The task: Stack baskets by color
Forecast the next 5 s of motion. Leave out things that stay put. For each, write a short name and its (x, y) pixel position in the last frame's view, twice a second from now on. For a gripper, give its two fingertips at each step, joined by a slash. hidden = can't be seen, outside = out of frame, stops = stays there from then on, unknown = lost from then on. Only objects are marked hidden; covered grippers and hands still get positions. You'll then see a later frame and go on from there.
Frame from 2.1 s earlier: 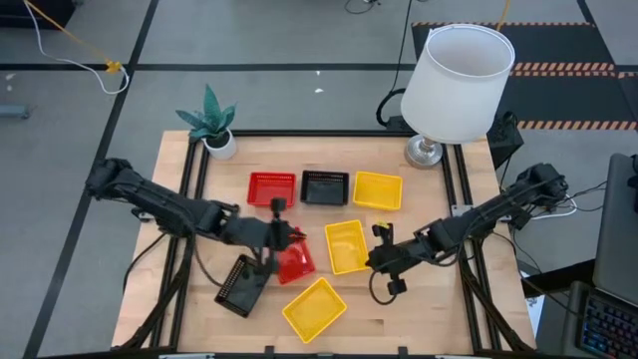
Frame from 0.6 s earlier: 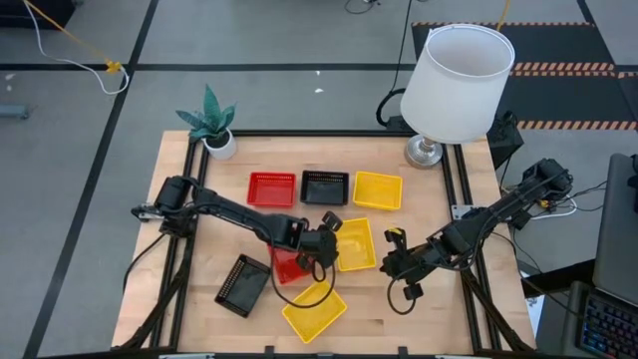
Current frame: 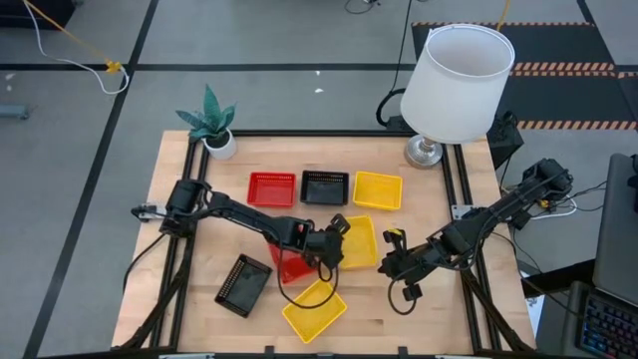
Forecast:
yellow plastic basket: (355, 242) (362, 233) (362, 233) (363, 233) (363, 230) (365, 226) (366, 220) (364, 215) (363, 214) (370, 212) (386, 201)
robot's left gripper: (343, 240)/(339, 245) (345, 243)/(345, 244) (349, 234)/(344, 244) (346, 233)/(341, 242) (343, 237)/(342, 238) (346, 244)/(346, 245) (349, 226)/(349, 227) (349, 230)/(349, 231) (351, 231)/(350, 233) (340, 210)/(339, 222) (324, 192)/(324, 204)
robot's right gripper: (378, 271)/(378, 271) (373, 260)/(373, 260) (373, 259)/(373, 259) (373, 259)/(373, 259) (370, 260)/(370, 260) (366, 248)/(366, 248) (364, 241)/(364, 237) (364, 236)/(366, 227) (368, 232)/(368, 231) (376, 231)/(376, 231) (397, 219)/(397, 219)

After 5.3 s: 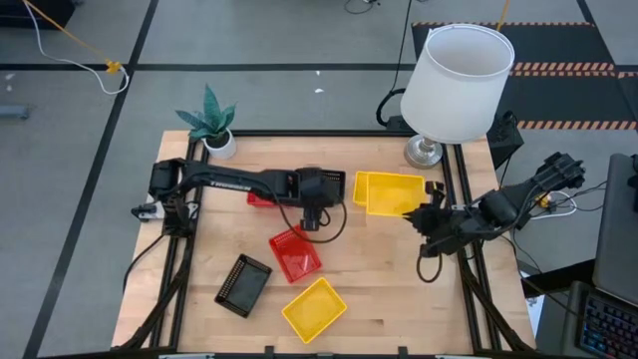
yellow plastic basket: (395, 194) (388, 199) (385, 200) (385, 200) (385, 200) (385, 200) (384, 201) (381, 193) (377, 182) stops
robot's left gripper: (323, 194)/(322, 209) (321, 196)/(320, 212) (321, 194)/(321, 206) (322, 198)/(321, 210) (325, 202)/(325, 213) (326, 203)/(326, 214) (332, 202)/(332, 214) (317, 190)/(318, 203) (298, 182)/(300, 195) stops
robot's right gripper: (402, 215)/(402, 215) (395, 219)/(395, 218) (394, 219)/(394, 219) (393, 219)/(393, 219) (393, 219)/(393, 219) (393, 220)/(393, 219) (394, 219)/(394, 219) (390, 209)/(390, 209) (383, 200)/(383, 200) stops

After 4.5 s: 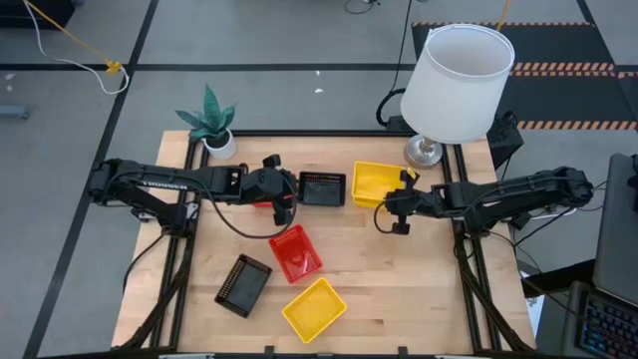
yellow plastic basket: (379, 182) (379, 183) (378, 184) (378, 186) (379, 188) (378, 189) (377, 190) (377, 191) (376, 192) (373, 194) (371, 190)
robot's left gripper: (300, 182)/(302, 195) (300, 183)/(302, 196) (300, 183)/(302, 196) (300, 183)/(302, 196) (300, 183)/(302, 196) (300, 183)/(302, 196) (302, 182)/(304, 195) (302, 184)/(304, 197) (303, 184)/(305, 197) (303, 188)/(305, 201) (304, 196)/(305, 210)
robot's right gripper: (383, 199)/(383, 199) (383, 200)/(383, 199) (382, 201)/(383, 200) (382, 201)/(383, 200) (383, 203)/(384, 201) (380, 208)/(382, 199) (371, 211)/(372, 202) (367, 211)/(369, 201) (367, 210)/(367, 205) (365, 211)/(365, 209) (364, 205)/(364, 204)

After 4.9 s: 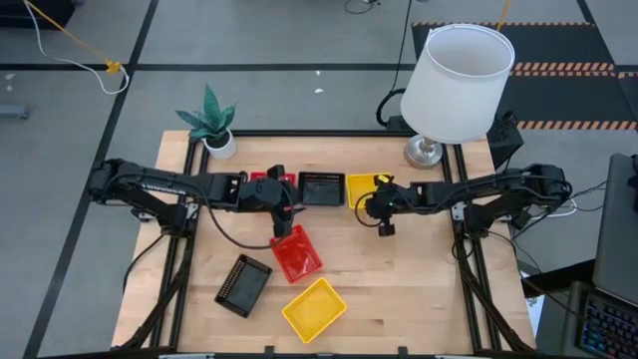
robot's left gripper: (304, 195)/(305, 208) (304, 198)/(305, 211) (304, 198)/(305, 211) (304, 198)/(305, 211) (304, 198)/(305, 212) (302, 217)/(302, 231) (283, 246)/(282, 260) (281, 260)/(277, 273) (286, 263)/(279, 273) stops
robot's right gripper: (364, 207)/(364, 205) (364, 205)/(364, 203) (364, 205)/(364, 203) (364, 207)/(365, 196) (354, 201)/(355, 193) (357, 210)/(357, 205) (366, 218)/(365, 213) stops

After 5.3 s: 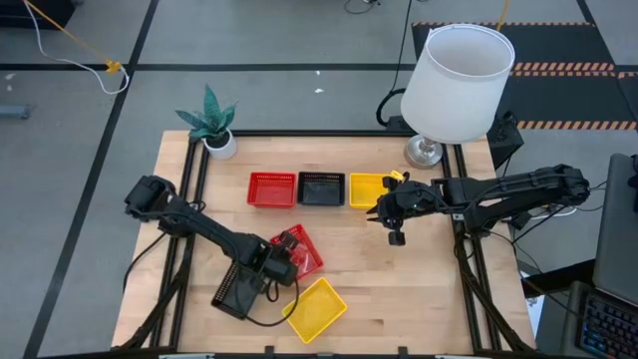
red plastic basket: (296, 253) (293, 248) (290, 239) (282, 214) (274, 193) (268, 183) stops
robot's left gripper: (287, 261)/(283, 266) (286, 263)/(285, 264) (287, 259)/(287, 259) (281, 231)/(281, 232) (275, 212)/(275, 212) (273, 200)/(273, 201) (271, 194)/(271, 194) (275, 194)/(275, 195) stops

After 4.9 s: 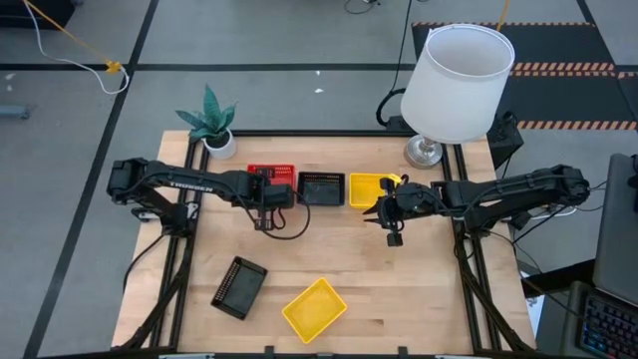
robot's left gripper: (273, 198)/(273, 199) (270, 200)/(270, 201) (272, 198)/(272, 202) (275, 195)/(275, 201) (276, 196)/(276, 206) (274, 207)/(275, 217) (255, 260)/(251, 270) (225, 278)/(215, 284) (229, 287)/(219, 291) (224, 287)/(214, 291) (225, 286)/(214, 288)

